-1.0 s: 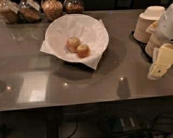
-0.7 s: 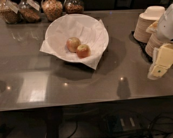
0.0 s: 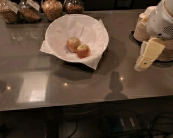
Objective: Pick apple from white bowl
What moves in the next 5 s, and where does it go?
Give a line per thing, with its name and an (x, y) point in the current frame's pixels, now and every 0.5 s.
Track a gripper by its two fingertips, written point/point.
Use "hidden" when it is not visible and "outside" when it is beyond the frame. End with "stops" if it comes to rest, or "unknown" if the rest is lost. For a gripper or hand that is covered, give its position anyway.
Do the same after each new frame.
robot gripper with cream fingers: (138, 69)/(138, 24) (121, 61)/(121, 26) (104, 53)/(104, 27) (91, 48)/(92, 29) (88, 49)/(90, 30) (85, 50)/(89, 32) (79, 49)/(86, 36) (80, 51)/(85, 39) (79, 54)/(85, 41) (79, 56)/(85, 42) (79, 57)/(85, 44)

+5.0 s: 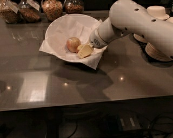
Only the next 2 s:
red-yellow apple: (84, 51) (84, 51) (84, 51) (84, 50) (84, 47)
robot gripper with cream fingers: (79, 57)/(85, 44) (79, 58)/(84, 44) (78, 58)/(83, 45) (78, 56)/(83, 44) (77, 54)/(83, 41)

